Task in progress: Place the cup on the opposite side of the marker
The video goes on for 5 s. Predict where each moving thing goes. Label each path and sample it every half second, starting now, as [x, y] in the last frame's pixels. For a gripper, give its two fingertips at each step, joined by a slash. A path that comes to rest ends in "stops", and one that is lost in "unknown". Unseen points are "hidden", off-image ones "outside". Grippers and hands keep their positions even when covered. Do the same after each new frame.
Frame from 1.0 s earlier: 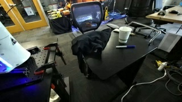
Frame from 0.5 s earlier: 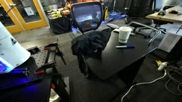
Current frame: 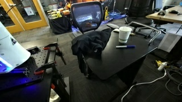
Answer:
gripper: outside outside outside outside [126, 15]/[121, 12] [127, 24]/[122, 20] [128, 30]/[123, 25] [128, 33]/[124, 28] [127, 36]/[124, 31] [127, 36]/[125, 34] [127, 34]/[127, 34]

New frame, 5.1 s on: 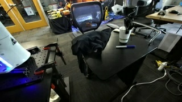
white paper cup: [125, 34] [127, 25] [126, 21] [120, 31] [115, 42] [110, 50] [108, 54] [107, 55] stops
gripper: [127, 34]/[127, 33] [129, 23]/[129, 23] [127, 20]/[127, 20] [119, 31]/[119, 31] [110, 44]/[110, 44] [105, 53]/[105, 53] [102, 58]/[102, 57] [103, 58]/[109, 52] [98, 44]/[108, 32] [95, 19]/[99, 9] [92, 10]/[93, 2]

